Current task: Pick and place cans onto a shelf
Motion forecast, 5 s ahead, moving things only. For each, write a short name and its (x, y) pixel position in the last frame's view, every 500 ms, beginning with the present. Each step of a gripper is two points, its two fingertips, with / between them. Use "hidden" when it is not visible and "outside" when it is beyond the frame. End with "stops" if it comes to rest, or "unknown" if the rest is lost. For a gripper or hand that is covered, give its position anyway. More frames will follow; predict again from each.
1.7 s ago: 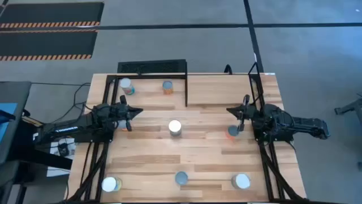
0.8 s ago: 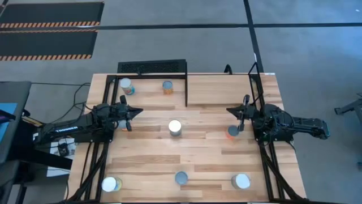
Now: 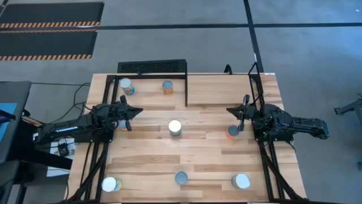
blue and yellow can: (175, 128) (175, 128) (175, 128) (175, 128) (175, 128) (175, 128) (175, 128) (175, 128) (186, 126) (200, 122) (205, 91)
robot's left gripper: (143, 110)/(143, 110) (143, 113)/(143, 113) (155, 112)/(155, 112) (169, 118)/(169, 118) (175, 130)/(175, 132) (177, 124)/(177, 129) (176, 123)/(176, 128) (175, 128)/(174, 133) (176, 132)/(176, 133) (195, 124)/(195, 124) (206, 86)/(206, 86)

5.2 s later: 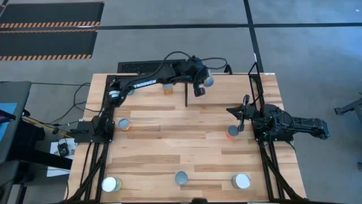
blue and yellow can: (206, 78) hidden hidden hidden (195, 75) stops
robot's left gripper: (205, 78)/(205, 78) (199, 72)/(199, 72) (198, 75)/(198, 75) (198, 74)/(198, 75) (202, 64)/(202, 65) (194, 78)/(194, 78) (162, 97)/(162, 97) (151, 97)/(151, 97) stops

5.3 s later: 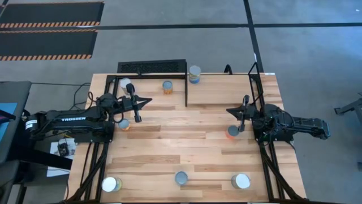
red can: (232, 132) (232, 132) (232, 132) (232, 132) hidden hidden hidden (209, 78) stops
robot's right gripper: (226, 110)/(227, 109) (225, 109)/(225, 109) (229, 133)/(229, 132) (233, 137)/(234, 133) (229, 136)/(229, 135) (211, 104)/(211, 103) (208, 83)/(208, 83) (208, 81)/(208, 81) (206, 81)/(207, 79) (210, 80)/(211, 79) (206, 100)/(206, 99)

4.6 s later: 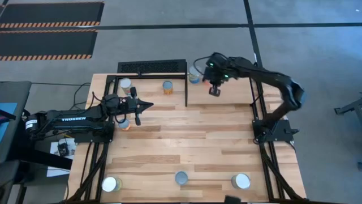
small orange can: (124, 125) (124, 125) (124, 125) (124, 125) (124, 125) hidden hidden (153, 125) (173, 126) (184, 130) (186, 131)
robot's left gripper: (154, 104)/(154, 104) (155, 104)/(155, 104) (156, 104)/(156, 104) (157, 107)/(157, 107) (144, 116)/(145, 116) (128, 121)/(131, 124) (126, 124)/(129, 128) (148, 128)/(148, 128) (175, 128)/(175, 128) (188, 132)/(188, 132) (185, 131)/(184, 134)
robot's right gripper: (210, 82)/(210, 82) (205, 104)/(205, 104) (204, 118)/(204, 118) (199, 123)/(199, 123) (196, 130)/(196, 129) (197, 133)/(197, 133) (197, 133)/(197, 133) (197, 133)/(197, 133) (197, 136)/(197, 135) (200, 143)/(200, 142) (201, 145)/(200, 144)

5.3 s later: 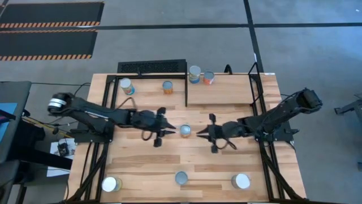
robot's left gripper: (176, 129)/(175, 132) (164, 124)/(164, 124) (164, 123)/(164, 123) (164, 121)/(164, 121) stops
robot's right gripper: (196, 135)/(196, 133) (189, 134)/(189, 133) (187, 138)/(186, 132) (187, 135)/(187, 135) (187, 136)/(187, 136) (202, 124)/(202, 124) (217, 95)/(217, 94) (218, 86)/(218, 85) (218, 83)/(218, 82) stops

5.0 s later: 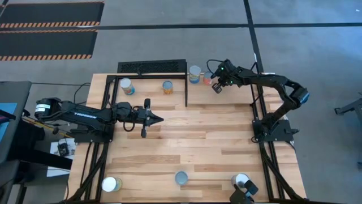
teal can: (241, 181) (241, 181) (241, 181) (241, 181) (241, 181) hidden hidden hidden hidden hidden (219, 167)
robot's left gripper: (164, 120)/(164, 120) (164, 119)/(164, 119) (163, 126)/(163, 127) stops
robot's right gripper: (219, 81)/(220, 80) (218, 81)/(220, 78) (207, 85)/(207, 85) (202, 129)/(202, 129) (211, 147)/(211, 147) (224, 169)/(224, 168) (235, 179)/(237, 176) (235, 184)/(239, 178) (230, 173)/(230, 172) (228, 159)/(228, 158) (227, 159)/(227, 159)

